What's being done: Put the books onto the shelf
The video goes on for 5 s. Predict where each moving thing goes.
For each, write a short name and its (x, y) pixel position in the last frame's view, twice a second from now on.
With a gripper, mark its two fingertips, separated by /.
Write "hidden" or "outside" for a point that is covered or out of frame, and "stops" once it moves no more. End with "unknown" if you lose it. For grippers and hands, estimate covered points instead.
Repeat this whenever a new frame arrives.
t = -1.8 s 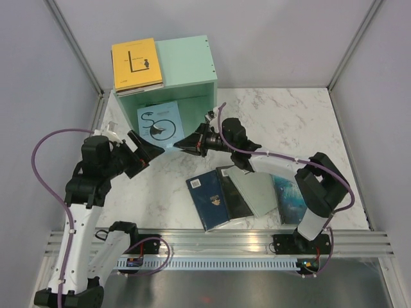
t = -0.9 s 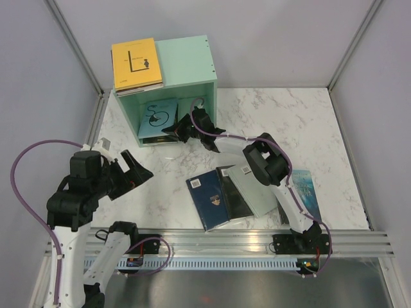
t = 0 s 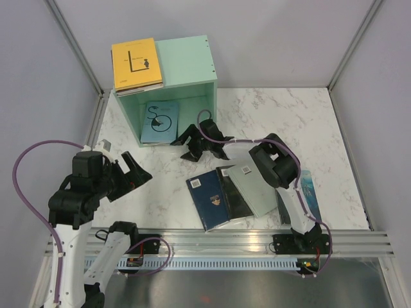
black book: (238, 191) (238, 191) (238, 191) (239, 191) (243, 190) (234, 188) (215, 184) (197, 173) (192, 170) (191, 166) (190, 163)
pale grey-green book: (256, 188) (256, 188) (256, 188) (257, 186) (256, 182) (255, 179) (257, 177) stops
robot's left gripper: (130, 187)/(150, 176) (156, 194)/(170, 182) (182, 198)/(196, 188) (214, 187)/(230, 178) (229, 187)/(235, 183) (232, 185)/(235, 183) (201, 173)/(204, 172) (183, 167)/(185, 165) (177, 162)/(179, 160) (177, 159)/(178, 157) (176, 157)/(177, 155)
robot's right gripper: (172, 144)/(182, 156) (190, 151)/(203, 159) (240, 163)/(257, 171) (260, 171)/(277, 180) (257, 170)/(272, 179) (254, 165)/(269, 175) (241, 165)/(256, 175) (211, 171)/(222, 179) (210, 178)/(217, 188) (210, 176)/(210, 182) (205, 177)/(204, 182)

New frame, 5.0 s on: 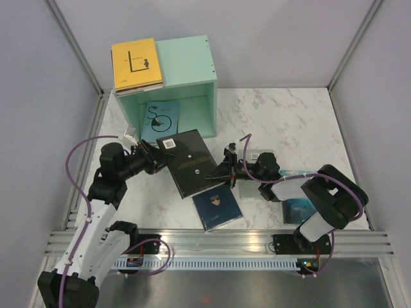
black book: (190, 163) (190, 161) (189, 159) (184, 145) (174, 134) (164, 122) (160, 119) (162, 123) stops
robot's left gripper: (176, 157)/(177, 155) (176, 159)/(178, 156) (172, 170)/(182, 160) (146, 169)/(164, 159) (132, 187)/(152, 175) (127, 188)/(148, 176) stops
robot's right gripper: (204, 177)/(204, 182) (199, 177)/(201, 180) (198, 174)/(199, 175) (189, 158)/(190, 160) (169, 131)/(171, 132) (160, 129)/(161, 131) (157, 126)/(166, 137) (164, 138)/(176, 148) (171, 143)/(183, 150) (168, 134)/(174, 138) (173, 130)/(178, 134)

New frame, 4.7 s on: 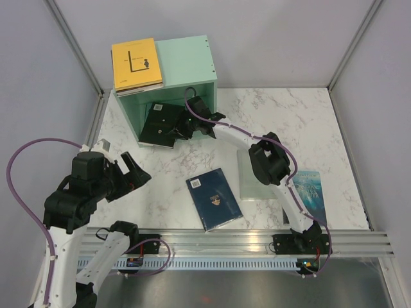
robot's left gripper: (128, 187)/(149, 176) (129, 186)/(150, 175) (130, 186)/(152, 174) (132, 186)/(154, 174) (133, 186)/(154, 174) (133, 184)/(154, 173) (155, 196)/(173, 186) (180, 205)/(198, 198) (199, 205)/(213, 194) (199, 203)/(207, 196) (201, 196)/(203, 194)
robot's right gripper: (168, 133)/(173, 136) (177, 127)/(180, 129) (180, 122)/(182, 123) (181, 119)/(184, 121) (176, 113)/(180, 116) (178, 120)/(186, 124) (213, 138)/(230, 143) (223, 176)/(240, 179) (217, 188)/(232, 189) (213, 190)/(225, 191) (213, 196)/(225, 199)

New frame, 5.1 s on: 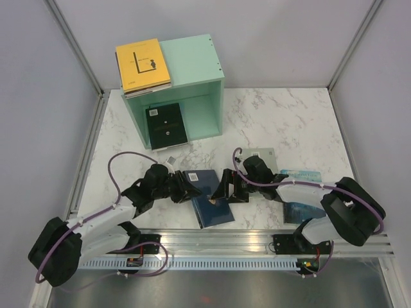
navy blue book with crest: (209, 198) (191, 172) (189, 167) (186, 163) (179, 143) (164, 123) (161, 121) stops
robot's left gripper: (199, 193)/(201, 191) (180, 171)/(182, 168) (178, 165)/(178, 163) (170, 169)/(177, 157) (146, 161)/(161, 149) (143, 164)/(159, 153) (133, 185)/(153, 173) (132, 185)/(153, 174) (141, 190)/(160, 179) (162, 193)/(177, 184) (175, 200)/(192, 192)
robot's right gripper: (213, 197)/(226, 201) (207, 188)/(217, 194) (203, 179)/(207, 184) (203, 175)/(204, 176) (190, 151)/(192, 153) (171, 131)/(173, 133) (165, 124)/(171, 133) (171, 133)/(182, 143) (196, 139)/(211, 145) (257, 150)/(272, 158) (261, 149)/(275, 156)

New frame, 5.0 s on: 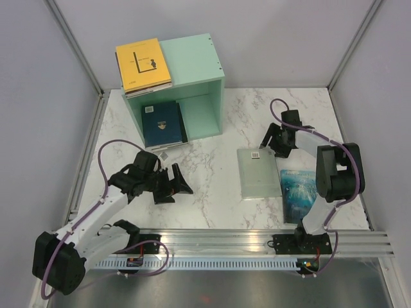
pale grey-green book: (259, 173) (242, 198) (235, 216) (227, 219) (226, 218) (223, 215) (220, 212) (221, 206) (221, 203) (219, 203) (212, 204)
robot's left gripper: (175, 200)/(192, 192) (186, 207)/(202, 198) (206, 208)/(223, 200) (210, 188)/(228, 181) (178, 201)/(198, 195) (188, 233)/(210, 231) (195, 233)/(216, 225) (200, 190)/(220, 184) (182, 203)/(203, 199) (208, 198)/(222, 193) (212, 203)/(215, 202)
robot's right gripper: (261, 149)/(274, 156) (231, 173)/(243, 179) (230, 188)/(242, 194) (236, 203)/(249, 207) (236, 203)/(249, 207) (230, 202)/(242, 207) (230, 202)/(242, 208) (230, 210)/(242, 217) (231, 200)/(243, 206) (231, 197)/(239, 203) (227, 203)/(235, 209)

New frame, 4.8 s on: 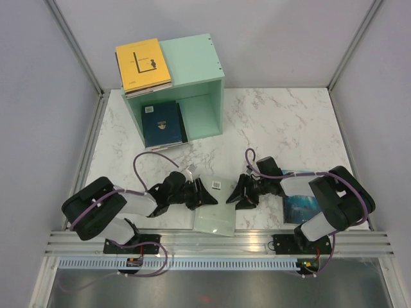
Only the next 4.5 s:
pale grey-green book: (215, 205) (204, 202) (194, 181) (187, 168) (186, 164) (166, 138) (163, 129) (161, 120) stops
robot's left gripper: (211, 204)/(218, 201) (201, 201)/(204, 199) (189, 175)/(192, 173) (187, 165)/(189, 163) (176, 167)/(188, 155) (139, 175)/(158, 164) (125, 191)/(145, 180) (124, 191)/(145, 180) (124, 190)/(145, 179) (129, 196)/(150, 186)
robot's right gripper: (228, 204)/(235, 210) (223, 193)/(236, 202) (206, 182)/(213, 192) (198, 178)/(200, 185) (195, 173)/(195, 176) (173, 143)/(174, 145) (168, 137)/(170, 139) (163, 124)/(165, 126) (168, 122)/(181, 134) (190, 140)/(209, 146)

